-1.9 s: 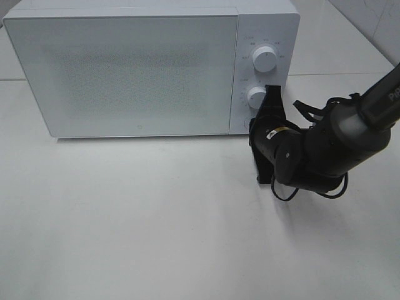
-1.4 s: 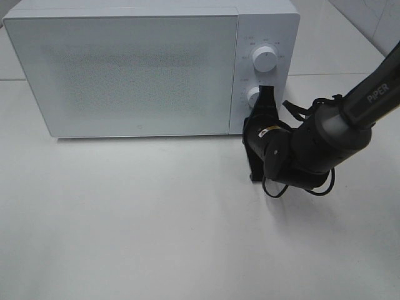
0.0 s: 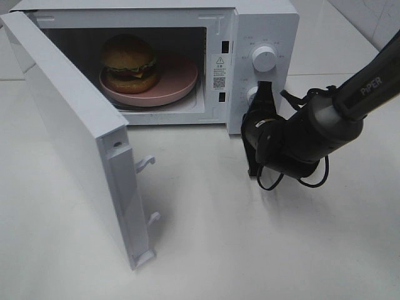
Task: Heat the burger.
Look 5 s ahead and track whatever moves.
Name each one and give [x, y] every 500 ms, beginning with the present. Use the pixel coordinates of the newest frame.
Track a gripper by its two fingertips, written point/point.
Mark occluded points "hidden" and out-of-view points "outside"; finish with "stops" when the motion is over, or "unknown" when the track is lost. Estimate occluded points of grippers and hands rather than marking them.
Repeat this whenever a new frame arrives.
white microwave door: [78, 133] [74, 135] [70, 138] [66, 141] stops
right gripper: [252, 119]/[252, 124] [250, 122]/[249, 128] [248, 126]/[246, 132] [246, 129]/[242, 137] [233, 124]/[248, 144] [256, 139]/[277, 157] [284, 147]/[303, 151] [287, 141]/[303, 135] [261, 141]/[283, 136] [223, 128]/[236, 130] [186, 114]/[190, 124]

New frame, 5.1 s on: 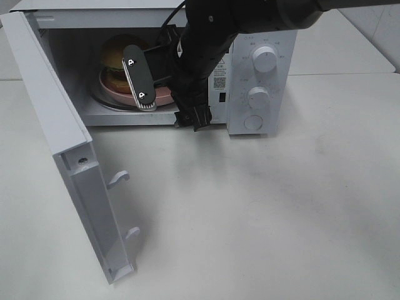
pink plate: [149, 79] [149, 79] [149, 79] [150, 80] [148, 86] [149, 93] [151, 99] [156, 103] [173, 111] [199, 121] [233, 136]
burger: [129, 64] [129, 64] [129, 64] [130, 65] [125, 72] [125, 81] [125, 88] [129, 94] [144, 101] [171, 109] [205, 121]
right gripper: [178, 111]/[181, 123] [161, 106]/[162, 121] [159, 97]/[159, 114] [163, 93]/[163, 108] [166, 88]/[164, 103] [169, 83]/[168, 100] [174, 83]/[173, 102] [184, 88]/[182, 108] [205, 98]/[201, 119] [239, 117]/[231, 138] [285, 156]/[268, 178]

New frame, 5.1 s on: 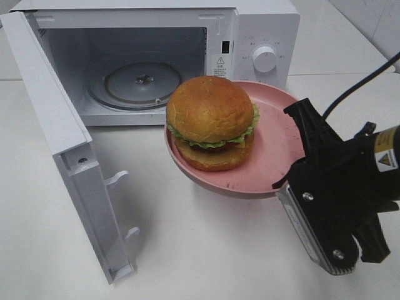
pink plate: [239, 139] [299, 148] [377, 139] hidden hidden hidden [399, 203] [399, 200] [399, 197] stops
burger: [211, 123] [267, 126] [347, 111] hidden hidden hidden hidden hidden hidden [399, 174] [399, 174]
right gripper: [294, 164]/[276, 186] [359, 182]/[330, 201] [399, 172]/[384, 181] [399, 182]/[390, 194] [399, 192]/[396, 206] [399, 200]/[399, 215] [397, 197]/[395, 210] [383, 197]/[376, 210] [371, 195]/[358, 209] [373, 180]/[352, 191] [373, 176]/[338, 175]

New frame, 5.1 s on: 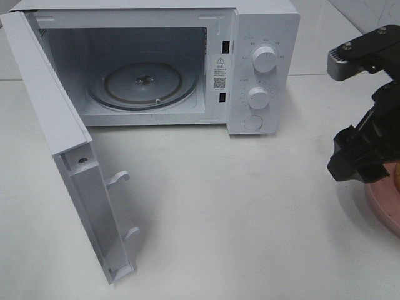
right gripper: [373, 175]/[335, 171] [399, 156]/[388, 151] outside outside outside outside outside outside outside outside outside

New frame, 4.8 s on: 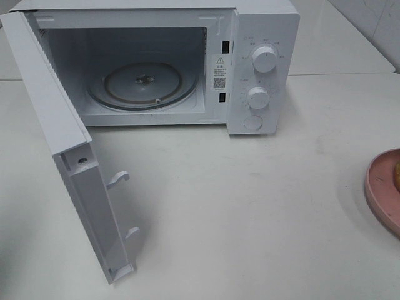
white microwave door: [66, 141] [66, 141] [66, 141] [66, 141] [111, 108] [128, 86] [130, 80] [130, 76] stops
left gripper: outside outside outside [16, 111]/[25, 139] [67, 96]/[77, 122] [116, 81]/[137, 104] [156, 81]/[181, 101] [195, 84]/[221, 101] [194, 86]/[221, 104] [198, 127]/[210, 160] [133, 135]/[138, 182]

